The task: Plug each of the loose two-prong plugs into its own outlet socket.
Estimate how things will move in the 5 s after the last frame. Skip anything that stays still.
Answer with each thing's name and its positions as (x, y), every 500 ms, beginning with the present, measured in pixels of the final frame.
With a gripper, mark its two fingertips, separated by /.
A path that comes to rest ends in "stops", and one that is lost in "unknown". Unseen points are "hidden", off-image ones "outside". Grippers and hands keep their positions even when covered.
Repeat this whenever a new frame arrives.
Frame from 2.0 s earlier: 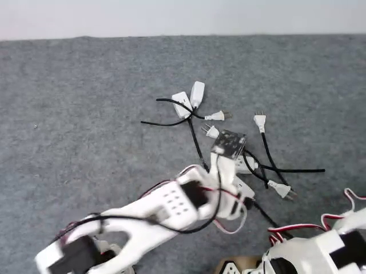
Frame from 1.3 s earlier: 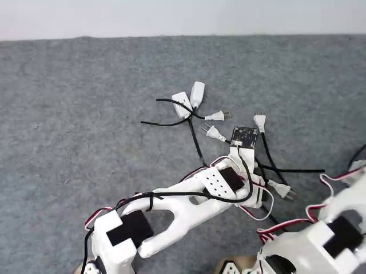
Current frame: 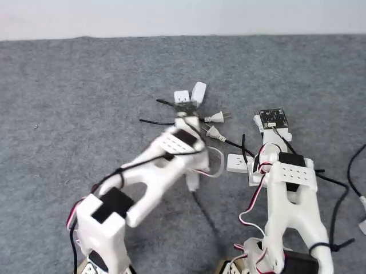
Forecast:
white six-slot outlet socket: (191, 178) (177, 180) (162, 182) (144, 184) (125, 186) (124, 183) (124, 182) (119, 183) (112, 186) stops
left gripper: (184, 173)/(198, 171) (169, 173)/(190, 173) (154, 174)/(179, 175) (137, 178)/(159, 177) (120, 182)/(139, 180) (117, 183)/(134, 179) (116, 183)/(134, 177) (111, 184)/(130, 177) (104, 186)/(125, 179) stops

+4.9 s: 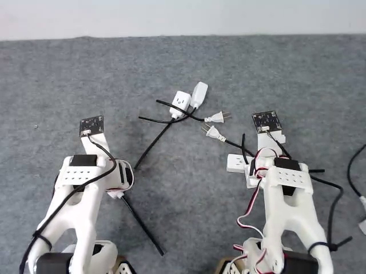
white six-slot outlet socket: (112, 186) (106, 194) (111, 191) (128, 179) (156, 174) (162, 178) (162, 178) (159, 178) (152, 177) (148, 177) (148, 177)
left gripper: (105, 186)/(125, 179) (96, 192)/(115, 184) (102, 188)/(120, 184) (119, 177)/(136, 176) (148, 174)/(165, 172) (151, 173)/(170, 172) (160, 177)/(178, 179) (158, 179)/(175, 181) (146, 177)/(164, 177) (139, 174)/(157, 175) (132, 172)/(153, 172)

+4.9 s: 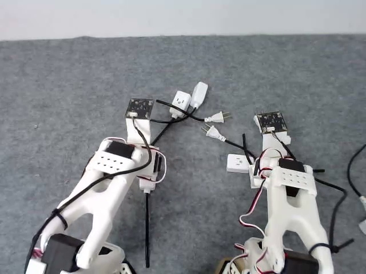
white two-prong plug with curved cord: hidden hidden hidden hidden hidden hidden hidden (227, 201) (225, 203) (219, 205) (219, 206)
left gripper: (138, 171)/(157, 172) (107, 176)/(135, 170) (108, 176)/(136, 171) stops
right gripper: (262, 181)/(284, 179) (268, 187)/(287, 175) (268, 193)/(285, 179) (271, 194)/(284, 181) (275, 194)/(286, 184) (265, 197)/(275, 189) (240, 200)/(252, 194) (220, 200)/(231, 194) (218, 201)/(230, 195) (217, 201)/(231, 194) (223, 197)/(239, 189)

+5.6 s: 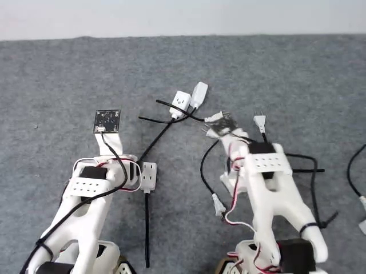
white two-prong plug with curved cord: (219, 206) (219, 208) (217, 209) (217, 212) (223, 210) (227, 209) (228, 209) (229, 210) hidden hidden hidden
left gripper: (109, 176)/(136, 174) (109, 176)/(136, 174) (109, 176)/(136, 174) (109, 176)/(136, 174) (109, 176)/(136, 174) (109, 176)/(136, 174) (109, 176)/(136, 174) (109, 176)/(136, 174) (111, 176)/(137, 175) (114, 175)/(138, 179) (117, 174)/(140, 182)
right gripper: (230, 192)/(248, 183) (215, 202)/(231, 192) (216, 203)/(231, 193) (210, 208)/(225, 199) (216, 209)/(228, 200) (219, 208)/(230, 201) (219, 208)/(230, 201) (220, 209)/(231, 201) (212, 205)/(223, 197) (197, 198)/(207, 189) (182, 191)/(191, 182)

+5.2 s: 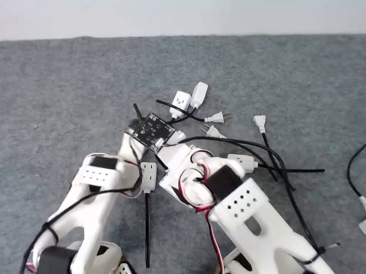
left gripper: (118, 174)/(140, 183) (122, 181)/(140, 196) (112, 186)/(133, 198) (96, 181)/(121, 182) (90, 176)/(115, 174) (90, 176)/(115, 174) (90, 176)/(115, 174) (90, 176)/(115, 174) (88, 175)/(114, 173) (82, 174)/(107, 170) (74, 173)/(99, 167)
right gripper: (176, 188)/(185, 179) (174, 186)/(183, 176) (173, 181)/(183, 173) (169, 174)/(181, 169) (160, 173)/(172, 168) (155, 176)/(167, 171) (154, 175)/(166, 170) (149, 177)/(161, 170) (146, 180)/(156, 171) (152, 175)/(162, 167) (159, 168)/(170, 161)

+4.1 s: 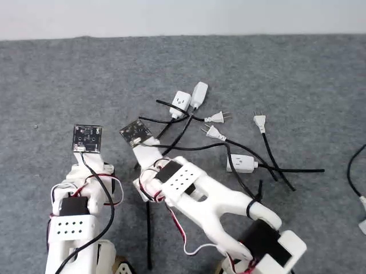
white six-slot outlet socket: hidden hidden hidden (170, 162) hidden (343, 188) (345, 196) (347, 203) (348, 207) stops
white three-hole outlet socket: (242, 164) (242, 164) (242, 164) (242, 164) (242, 164) (242, 164) (242, 164) (242, 164) (241, 165) (238, 166) (235, 176)
left gripper: (88, 175)/(113, 172) (80, 174)/(105, 169) (72, 173)/(97, 166) (65, 171)/(89, 163) (80, 168)/(105, 164) (122, 163)/(148, 162) (129, 166)/(154, 166) (136, 169)/(160, 171) (141, 171)/(164, 174) stops
right gripper: (146, 180)/(156, 172) (153, 174)/(163, 166) (161, 167)/(171, 160) (168, 160)/(179, 154) (281, 154)/(294, 157) (351, 183)/(360, 193) (321, 170)/(336, 178) (292, 157)/(311, 163) (263, 148)/(284, 151) (244, 147)/(263, 147) (245, 158)/(259, 157)

